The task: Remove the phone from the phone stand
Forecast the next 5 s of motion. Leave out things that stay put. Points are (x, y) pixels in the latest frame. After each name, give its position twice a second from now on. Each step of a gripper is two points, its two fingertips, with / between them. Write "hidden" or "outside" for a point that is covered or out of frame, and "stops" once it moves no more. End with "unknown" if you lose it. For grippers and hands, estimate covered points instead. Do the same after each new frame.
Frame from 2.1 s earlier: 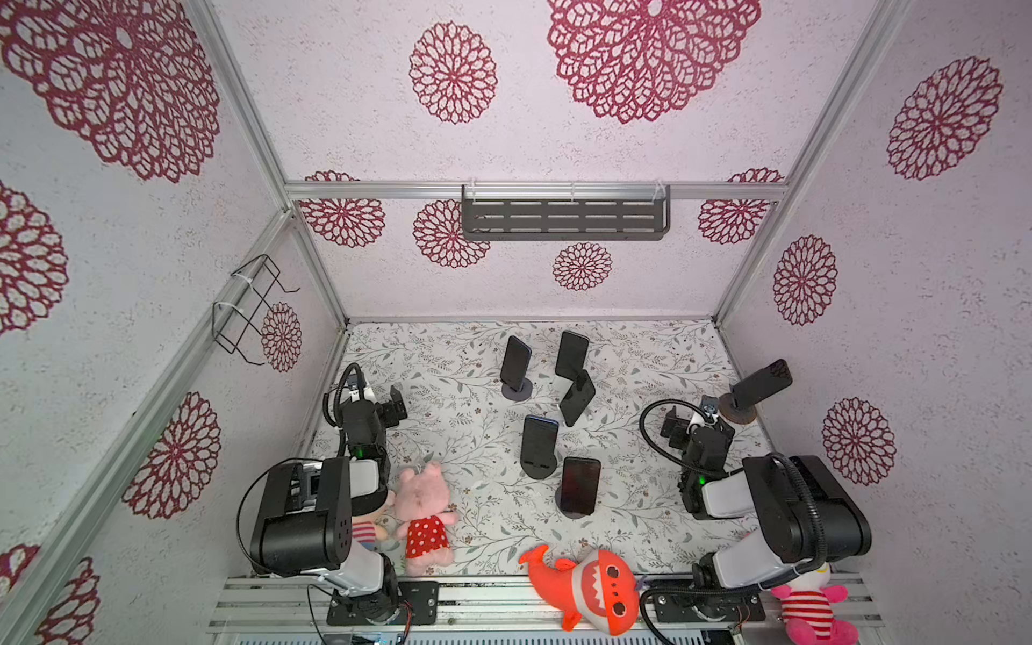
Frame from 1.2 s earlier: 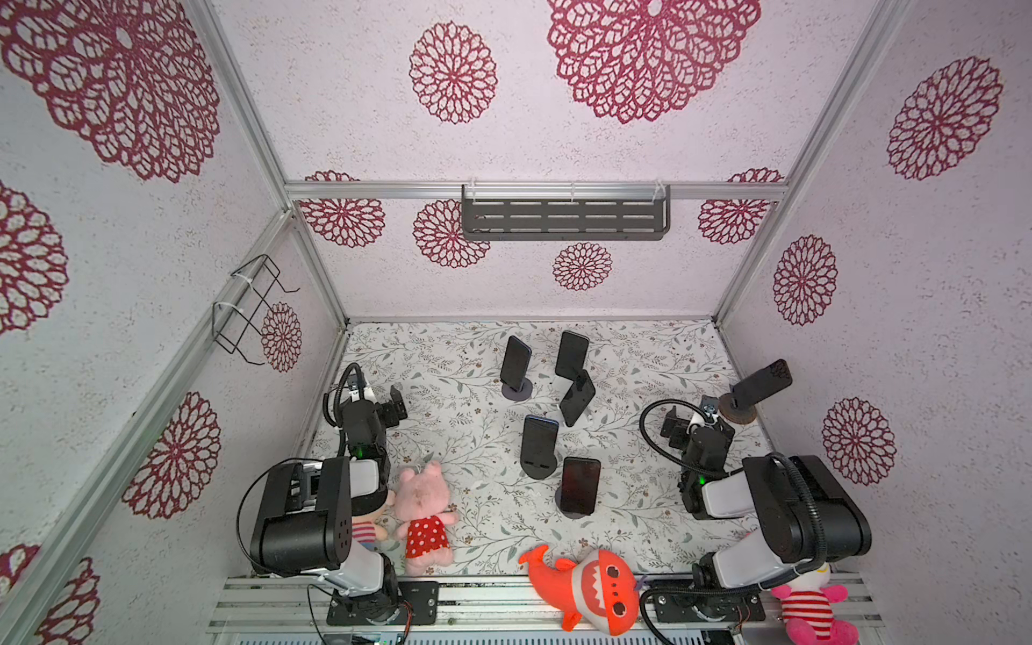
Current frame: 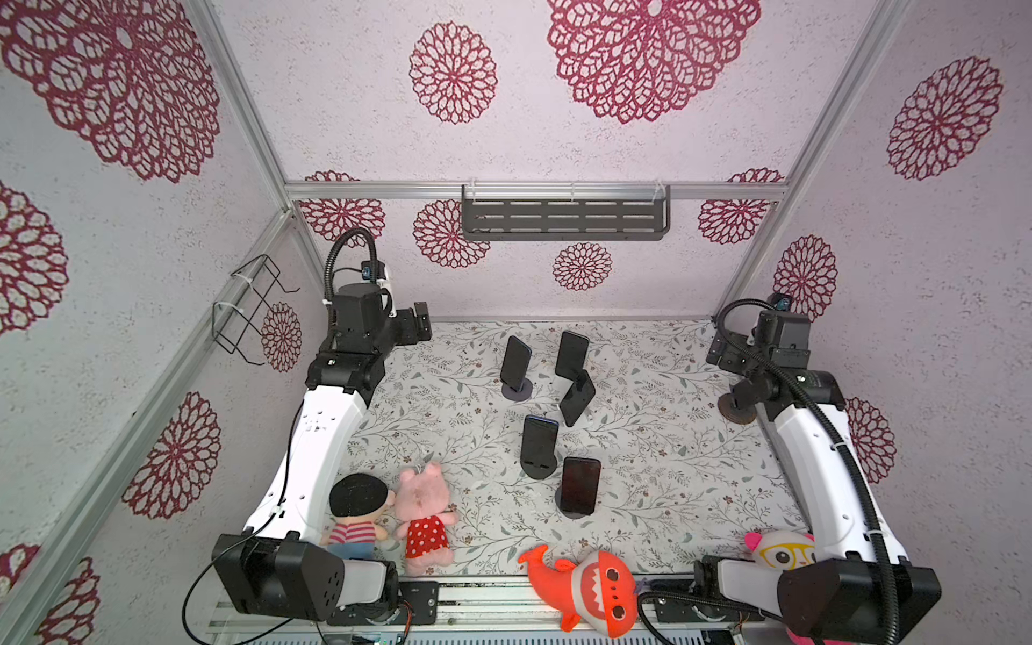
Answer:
black phone: (761, 384) (761, 384) (761, 384) (761, 384) (761, 384) (762, 384) (760, 382) (736, 370) (712, 359) (673, 357) (618, 363)
left gripper: (423, 303)/(426, 321) (450, 342)/(451, 355) (460, 348)/(456, 360) (464, 352)/(461, 363) (466, 355)/(463, 364) (478, 355)/(474, 365) (486, 351)/(483, 362) (489, 345)/(486, 357) (492, 340)/(489, 352) (501, 339)/(498, 354) (516, 342)/(513, 361)
right gripper: (714, 334)/(714, 348) (755, 345)/(753, 361) (764, 366)/(763, 382) (761, 366)/(761, 382) (764, 361)/(764, 379) (767, 365)/(767, 378) (766, 366)/(766, 376) (745, 356)/(746, 365) (724, 345)/(725, 354) (685, 342)/(686, 350) (630, 346)/(631, 354)

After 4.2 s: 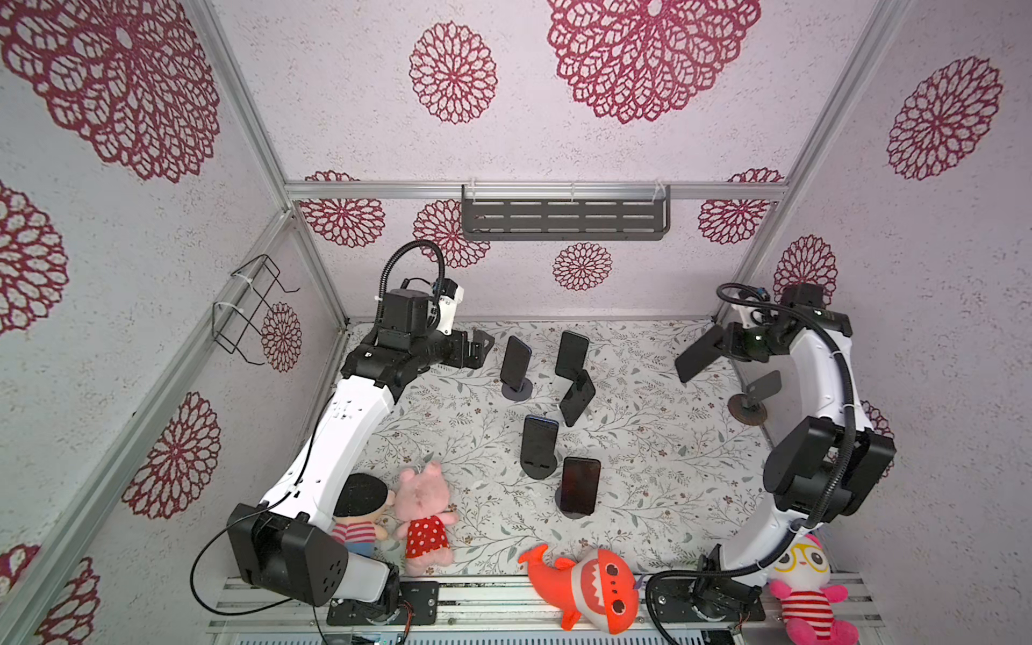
black phone: (701, 353) (647, 359) (593, 366) (550, 371) (547, 369) (542, 366) (534, 339) (511, 331) stops
left gripper: (493, 337)/(490, 350) (508, 340)/(505, 357) (523, 344)/(520, 364) (539, 351)/(535, 371) (546, 362)/(542, 372) (547, 361)/(543, 369) (533, 335)/(531, 343) (508, 329)/(508, 337) stops
right gripper: (714, 340)/(716, 348) (659, 344)/(661, 352) (604, 347)/(605, 355) (560, 350)/(561, 358) (558, 348)/(559, 356) (553, 345)/(556, 356) (574, 333)/(579, 344) (540, 355)/(544, 369) (513, 351)/(520, 368) (507, 347)/(514, 364) (505, 347)/(512, 362)

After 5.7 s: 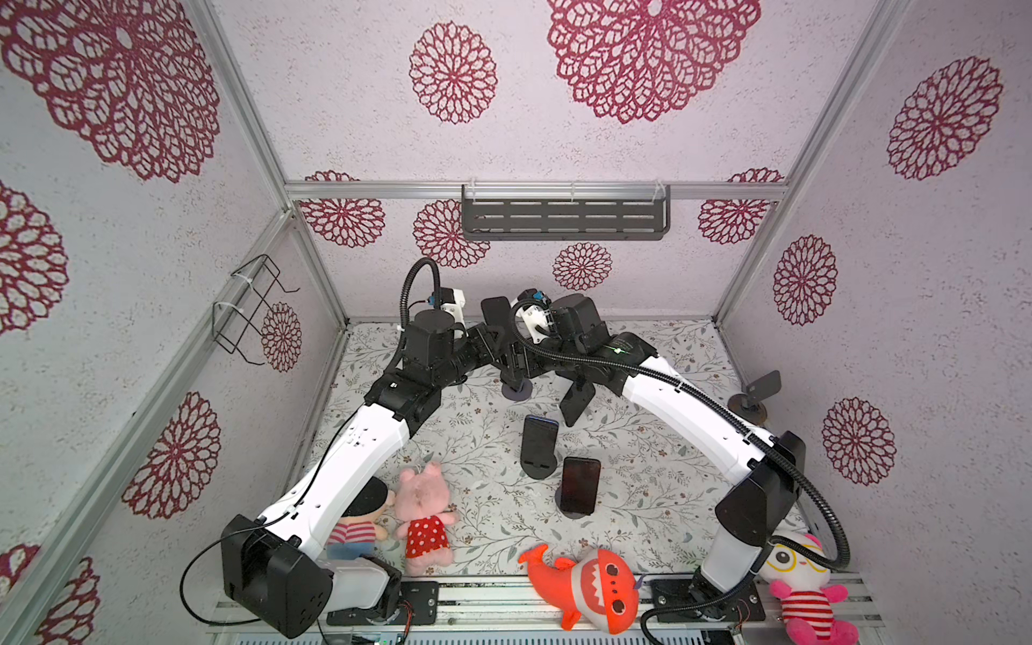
black phone: (501, 332) (505, 335) (513, 340) (570, 319) (643, 330) (634, 357) (618, 371) (613, 377) stops
left gripper: (500, 329)/(500, 337) (501, 331)/(501, 340) (493, 326)/(500, 343) (473, 297)/(473, 314) (461, 323)/(461, 336) (452, 326)/(452, 339) (453, 326)/(453, 339) (454, 326)/(453, 339) (455, 326)/(453, 339) (459, 329)/(457, 341) (470, 337)/(465, 348)
right gripper: (500, 350)/(505, 360) (501, 355)/(506, 361) (508, 360)/(513, 366) (562, 340)/(568, 343) (631, 348)/(638, 350) (623, 367)/(631, 370) (608, 377)/(616, 380) (603, 381)/(611, 384) (601, 382)/(620, 384) (605, 376)/(624, 381) (616, 362)/(623, 373)

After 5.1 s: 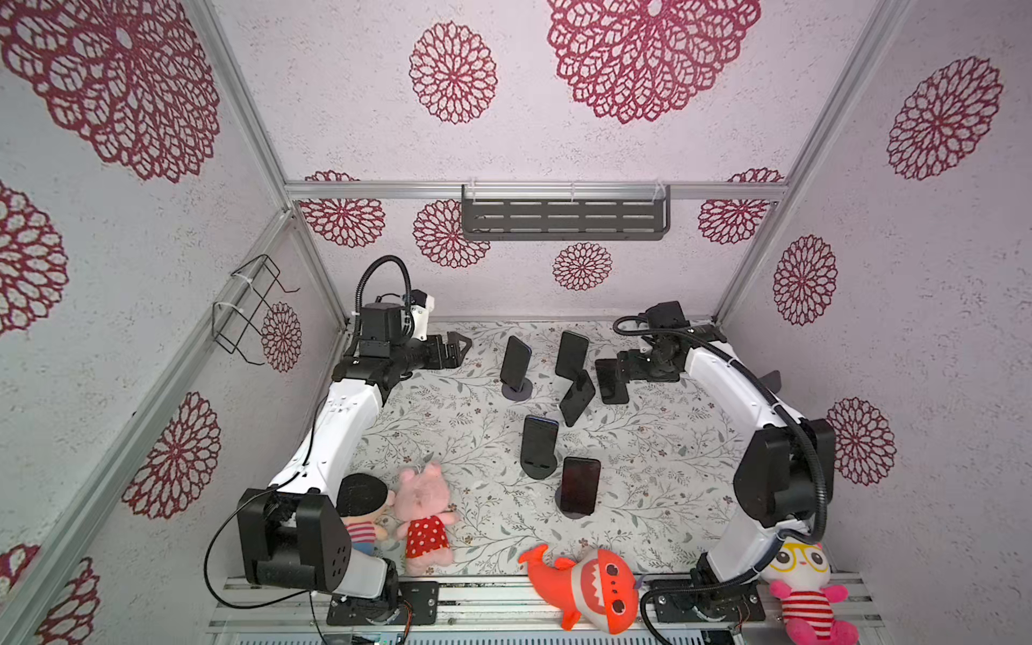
black phone with blue edge: (514, 361) (514, 361) (514, 361) (514, 361) (514, 361) (512, 357) (508, 342) (506, 327) (511, 345) stops
left gripper: (472, 339)/(468, 350) (501, 349)/(496, 361) (524, 354)/(515, 367) (532, 357)/(522, 368) (528, 358)/(521, 366) (526, 353)/(520, 361) (526, 331)/(520, 339) (524, 308)/(519, 317) (527, 326)/(523, 334) (530, 327)/(525, 335) (521, 323)/(518, 333)
right gripper: (619, 358)/(622, 371) (624, 389)/(626, 402) (627, 398)/(630, 410) (629, 400)/(633, 412) (630, 401)/(634, 413) (632, 398)/(635, 409) (610, 380)/(614, 392) (558, 359)/(563, 371) (530, 356)/(535, 368) stops

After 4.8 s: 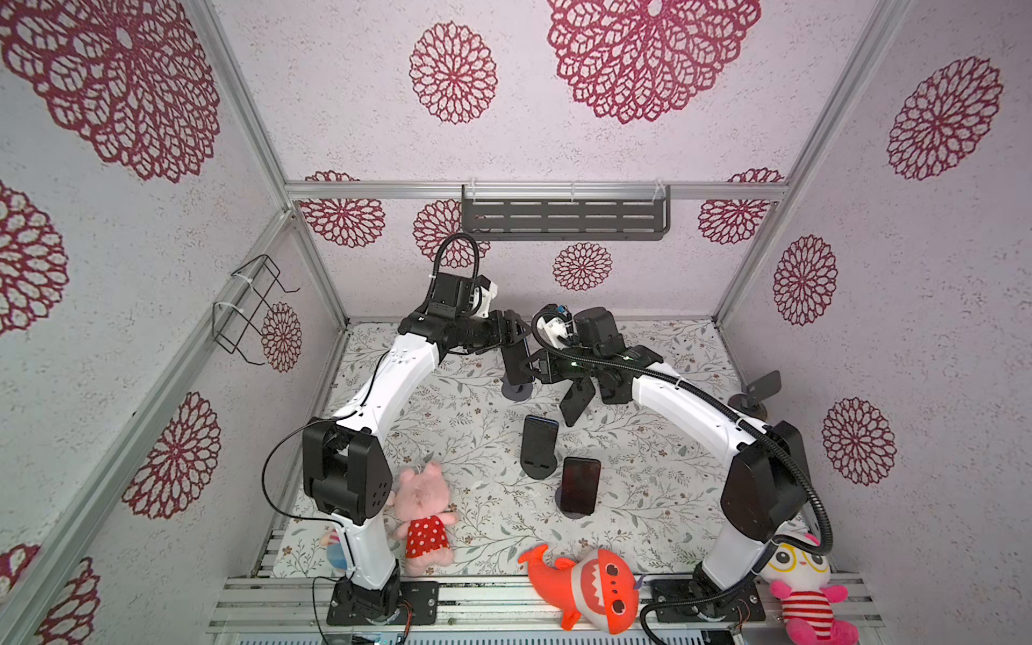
black phone with blue edge: (514, 348) (523, 345) (521, 336) (531, 335) (526, 335) (520, 334) (521, 336) (508, 332) (498, 340) (496, 349) (498, 350)
left gripper: (531, 329)/(526, 337) (511, 317)/(509, 329) (502, 321)/(501, 332) (504, 324)/(502, 333) (509, 327)/(507, 335) (507, 322)/(507, 330) (509, 322)/(508, 330) (498, 317)/(498, 325) (488, 325)/(489, 333) (487, 333)/(489, 341) (490, 334)/(492, 342)
right gripper: (522, 360)/(527, 369) (533, 355)/(535, 363) (535, 347)/(537, 355) (543, 346)/(545, 354) (536, 348)/(538, 356) (529, 348)/(530, 356) (531, 347)/(533, 354) (568, 334)/(572, 344) (533, 342)/(538, 356) (495, 356)/(500, 368) (486, 361)/(491, 369)

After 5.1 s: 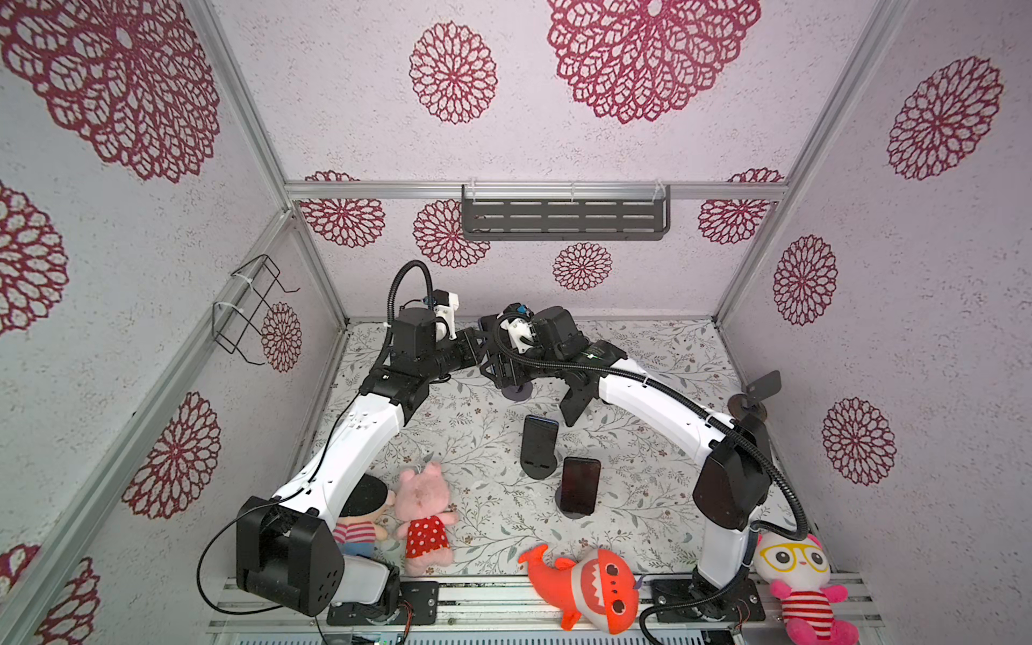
black phone with blue edge: (498, 350) (500, 350) (524, 331) (644, 313) (663, 360) (646, 367) (641, 372) stops
left gripper: (490, 334)/(492, 342) (497, 327)/(497, 342) (475, 319)/(474, 333) (477, 341)/(472, 352) (477, 349)/(471, 360) stops
right gripper: (485, 361)/(490, 369) (485, 361)/(490, 369) (510, 348)/(516, 354) (625, 327)/(631, 331) (650, 365)/(658, 368) (635, 372)/(643, 375) (630, 375)/(639, 378) (630, 375)/(642, 379) (630, 374)/(650, 378) (635, 372)/(656, 376) (664, 360)/(681, 366)

